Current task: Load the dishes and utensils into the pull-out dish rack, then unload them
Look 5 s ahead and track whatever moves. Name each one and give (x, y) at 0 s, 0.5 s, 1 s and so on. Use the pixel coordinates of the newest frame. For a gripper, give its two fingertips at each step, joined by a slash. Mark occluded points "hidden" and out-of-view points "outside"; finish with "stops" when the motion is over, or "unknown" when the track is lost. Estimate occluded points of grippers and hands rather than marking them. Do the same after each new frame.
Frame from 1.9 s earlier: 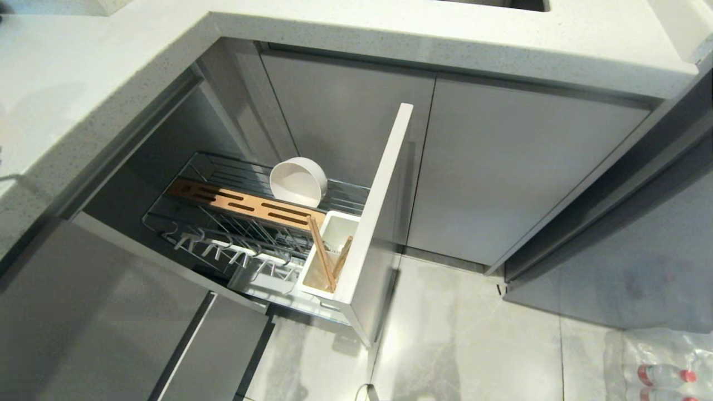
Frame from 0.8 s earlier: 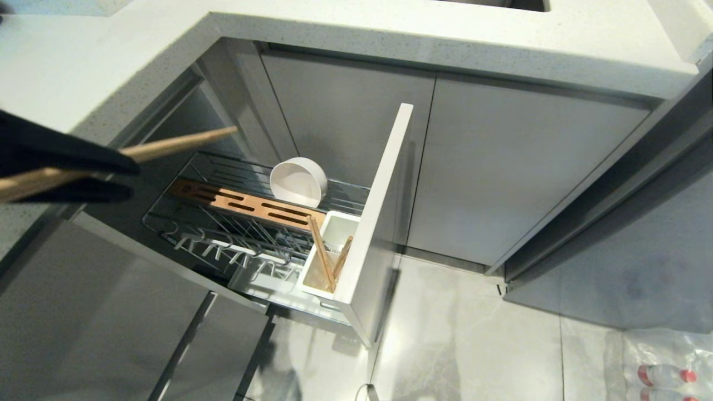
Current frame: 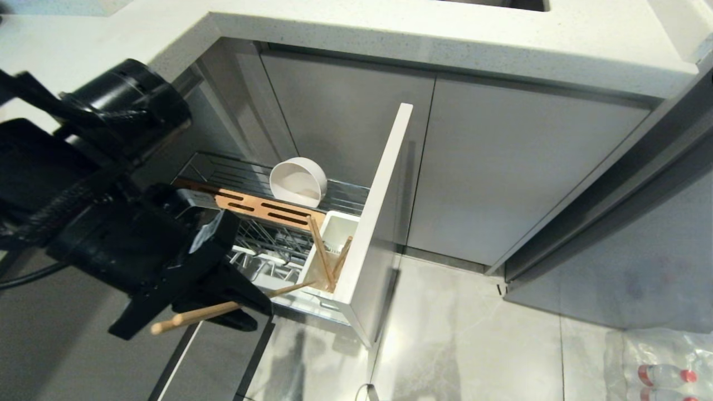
wooden chopstick: (232, 305) (278, 287) (304, 279) (312, 272) (315, 264) (316, 257) stops
robot's left gripper: (256, 320)/(265, 313) (296, 301)/(303, 295) (311, 289)/(317, 284) (320, 288)/(326, 284) (317, 286)/(322, 282) (304, 294)/(332, 273) (286, 284)/(330, 248) (270, 224)/(272, 221) (152, 123)/(153, 122) outside outside

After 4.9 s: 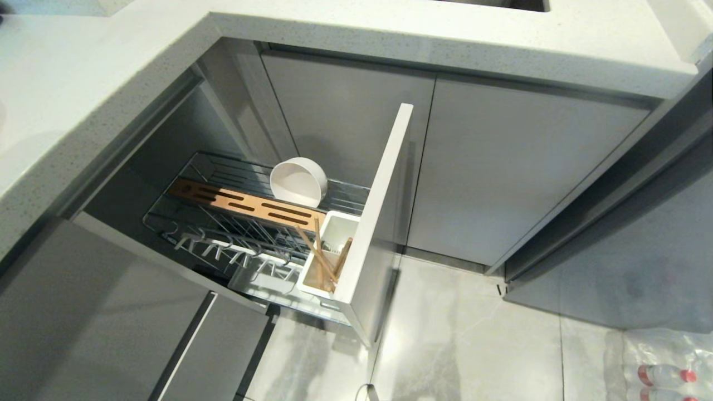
robot's left gripper: outside outside outside outside outside outside outside outside outside outside (4, 118)/(5, 115)

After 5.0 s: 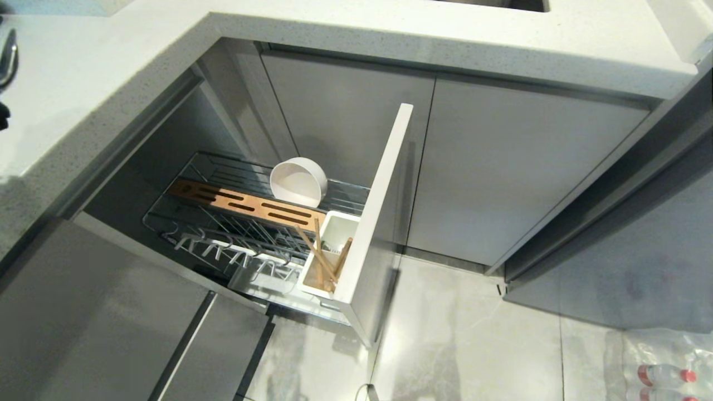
metal spoon: (3, 76) (45, 72) (177, 96) (231, 119) (285, 143) (318, 166) (331, 178) (335, 187) (335, 191) (335, 195) (335, 198)
robot's left gripper: (4, 118)/(5, 115) (80, 62)/(81, 60) (190, 95)/(193, 94) (248, 108)/(251, 108) (298, 135)/(300, 135) (324, 167)/(326, 167) (336, 178)/(338, 178) (339, 188)/(340, 188) (340, 198)/(341, 199) (339, 202)/(340, 202) (339, 205)/(341, 205)

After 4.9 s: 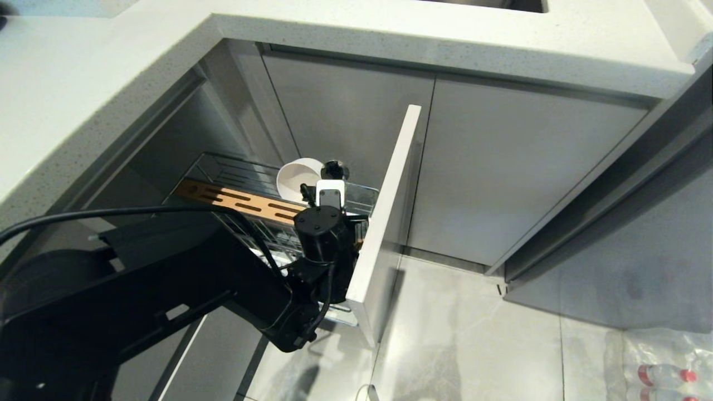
metal spoon: (335, 198) hidden hidden hidden (336, 221) stops
robot's left gripper: (339, 204)/(340, 204) (335, 206)/(345, 206) (324, 201)/(353, 201) (309, 182)/(355, 181) (298, 153)/(336, 151) (277, 107)/(278, 106) outside outside outside outside outside

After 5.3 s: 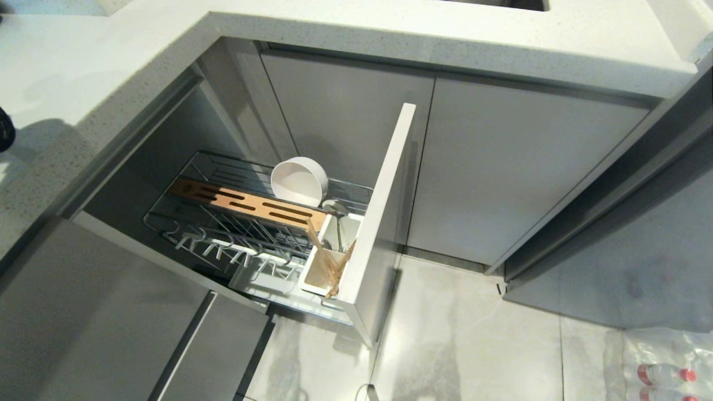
pink plate: hidden hidden hidden hidden hidden hidden hidden hidden (35, 56) (141, 117) (229, 170)
robot's left gripper: outside outside outside outside outside outside outside outside outside (122, 5)/(123, 1) (203, 87)/(204, 85)

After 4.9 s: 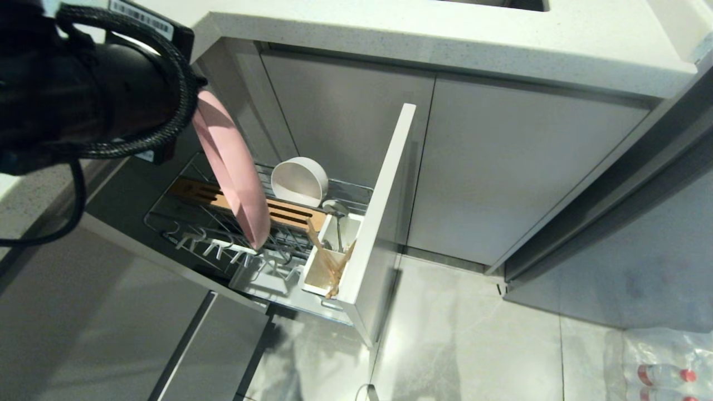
pink plate: (228, 167) (236, 191) (250, 200) (258, 215) (255, 211) (252, 210) (252, 205) (261, 210) (269, 219) (273, 223) (274, 226)
robot's left gripper: (196, 79)/(197, 76) (207, 123)/(207, 121) (215, 131)/(215, 129) (221, 152)/(222, 150) (219, 148)/(219, 146) (209, 132)/(209, 130) (211, 142)/(212, 140) (218, 151)/(219, 149) (234, 169)/(234, 167) (243, 178)/(244, 176) (247, 184)/(247, 183)

